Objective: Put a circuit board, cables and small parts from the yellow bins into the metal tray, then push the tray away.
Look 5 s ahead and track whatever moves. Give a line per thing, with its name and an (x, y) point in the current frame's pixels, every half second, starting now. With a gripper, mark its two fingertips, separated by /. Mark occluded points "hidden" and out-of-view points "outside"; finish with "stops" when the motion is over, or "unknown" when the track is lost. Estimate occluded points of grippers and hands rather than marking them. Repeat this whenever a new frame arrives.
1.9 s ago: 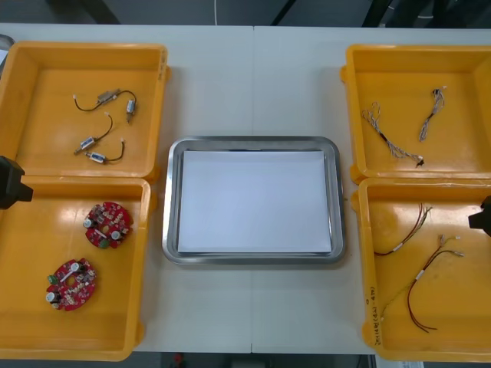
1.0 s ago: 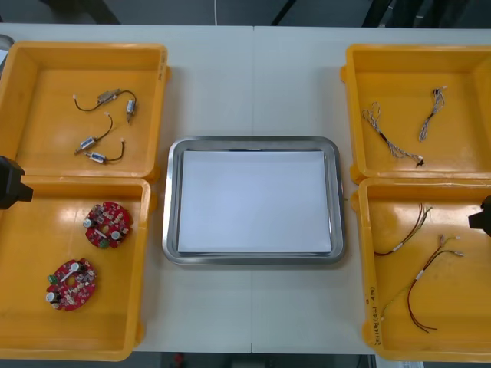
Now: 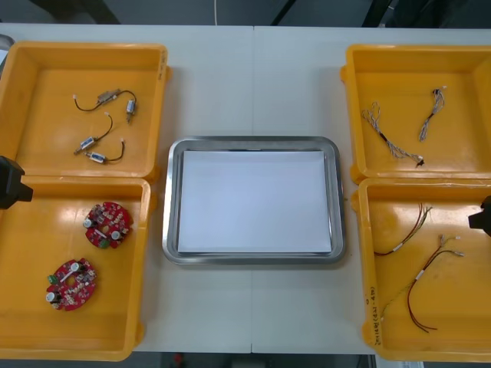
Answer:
left gripper: (25, 173)/(32, 196) (25, 173)/(32, 196) (25, 173)/(32, 196) (24, 182)/(31, 205) (22, 199)/(30, 220) (18, 225)/(29, 242) (15, 249)/(30, 264) (19, 265)/(39, 286) (37, 286)/(54, 307) (45, 286)/(62, 305) (49, 287)/(65, 306)
right gripper: (469, 222)/(481, 205) (469, 222)/(481, 205) (469, 222)/(481, 205) (469, 215)/(481, 199) (469, 216)/(481, 200) (462, 229)/(476, 212) (450, 243)/(467, 226) (426, 262)/(443, 242) (414, 273)/(431, 252) (413, 275)/(428, 256) (412, 273)/(426, 259)

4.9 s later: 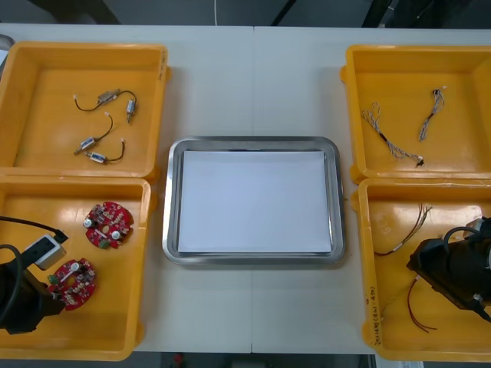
round red circuit board: (71, 284) (71, 284) (74, 287) (71, 281) (55, 260) (39, 239) (37, 212) (60, 180) (97, 164) (153, 166) (189, 195)
red, black and yellow cable: (422, 280) (422, 280) (421, 280) (420, 279) (430, 281) (440, 284) (460, 275) (489, 256) hidden (489, 166) (482, 156)
left gripper: (48, 287)/(64, 306) (54, 290)/(68, 306) (58, 294)/(65, 302) (56, 289)/(63, 297) (37, 267)/(44, 276) (18, 246)/(25, 255) (16, 218)/(23, 227) (43, 185)/(49, 194) (86, 169)/(93, 179) (146, 173)/(153, 182) (180, 205)/(186, 213)
right gripper: (412, 272)/(427, 258) (414, 278)/(424, 267) (415, 276)/(421, 271) (413, 275)/(419, 270) (423, 277)/(429, 272) (433, 279)/(440, 274) (440, 281)/(446, 275) outside outside outside outside

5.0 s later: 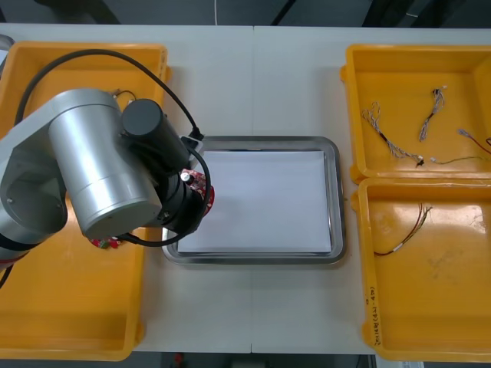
round red circuit board: (189, 195) (199, 208) (207, 220) stops
red, black and yellow cable: (482, 156) (466, 167) (453, 175) (454, 174) (456, 172) (456, 172) (446, 171) (400, 172) (348, 179) (318, 192) (302, 206)
left gripper: (180, 205)/(186, 213) (188, 218)/(195, 226) (194, 230)/(202, 238) (195, 223)/(207, 236) (189, 206)/(202, 225) (149, 148)/(152, 174) (105, 112)/(108, 139) (85, 101)/(88, 128) (83, 85)/(87, 110) (74, 60)/(81, 81) (91, 63)/(93, 79)
right gripper: outside outside (465, 194)/(470, 189) (467, 192)/(472, 187) (470, 191)/(474, 185) (470, 190)/(475, 185) (459, 188)/(464, 183) (415, 185)/(420, 179) (362, 188)/(367, 182) (330, 199)/(334, 192) (313, 213)/(316, 207)

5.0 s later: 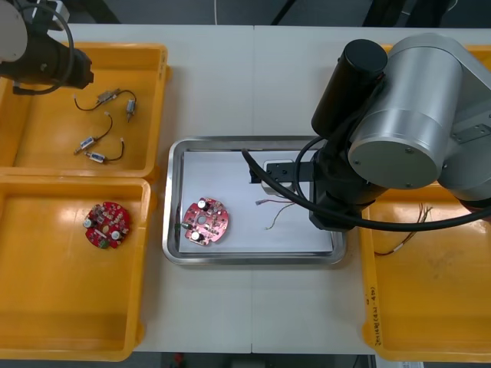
red, black and yellow cable: (302, 206) (293, 209) (284, 211) (282, 213) stops
small metal part with black wire: (102, 99) hidden hidden hidden hidden hidden (72, 78) (92, 94) (112, 109) (150, 140) hidden
left gripper: (91, 63)/(93, 79) (99, 73)/(103, 89) (108, 84)/(113, 99) (109, 89)/(114, 101) (107, 94)/(112, 101) (92, 82)/(96, 90) (80, 67)/(84, 75) (100, 82)/(105, 90) (120, 98)/(126, 106) (157, 128)/(163, 135) (183, 148)/(190, 153)
right gripper: (313, 213)/(316, 207) (302, 217)/(305, 211) (291, 221)/(293, 215) (289, 225)/(291, 216) (289, 229)/(292, 217) (294, 226)/(297, 208) (302, 206)/(305, 184) (330, 164)/(334, 143) (358, 122)/(362, 102) (400, 86)/(409, 67) (440, 78)/(454, 65)

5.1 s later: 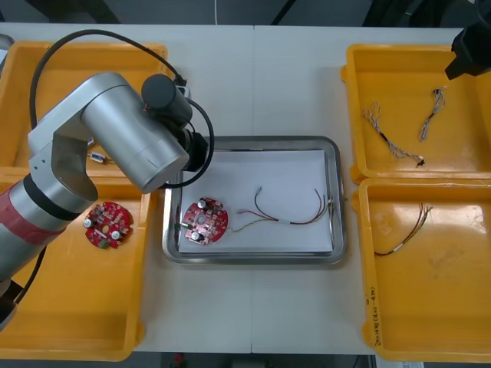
black and white twisted cable: (433, 112) (433, 112) (433, 112) (433, 112) (433, 112) (433, 112) (433, 112) (432, 113) (430, 113) (436, 100) (456, 84)
left gripper: (188, 151)/(195, 156) (191, 167)/(199, 172) (191, 172)/(199, 177) (188, 168)/(205, 180) (190, 156)/(208, 171) (173, 119)/(180, 141) (119, 94)/(123, 114) (101, 99)/(105, 119) (84, 104)/(88, 123) (84, 110)/(87, 127) (89, 124)/(96, 139)
right gripper: (448, 77)/(463, 66) (450, 91)/(479, 88) (444, 88)/(476, 91) (439, 93)/(469, 102) (431, 110)/(459, 122) (420, 112)/(445, 127) (416, 120)/(439, 133) (420, 121)/(434, 130) (423, 123)/(429, 126) (430, 109)/(437, 113) (454, 90)/(461, 94)

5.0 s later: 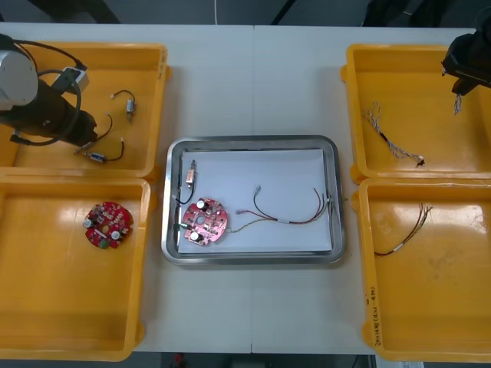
black and white twisted cable: (456, 84) (455, 44) (420, 44) (359, 74) (328, 112) (293, 150) (280, 163) (282, 167) stops
small metal part with black wire: (92, 139) (92, 139) (92, 139) (90, 140) (78, 125) (65, 107) (64, 102) (89, 106) (110, 114) (113, 115) (116, 114)
left gripper: (89, 124)/(96, 139) (91, 130)/(101, 143) (87, 136)/(97, 149) (85, 140)/(94, 146) (74, 127)/(83, 131) (61, 109)/(71, 113) (60, 104)/(69, 107) (84, 108)/(93, 111) (106, 116)/(115, 119) (109, 118)/(119, 120) (112, 116)/(121, 118)
right gripper: (454, 90)/(461, 94) (459, 54)/(466, 55) (423, 53)/(431, 54) (367, 81)/(373, 77) (332, 116)/(338, 110) (300, 156)/(304, 151) (288, 164)/(291, 159) (289, 169)/(292, 164) (290, 170)/(293, 164) (290, 172)/(293, 165) (290, 180)/(293, 164)

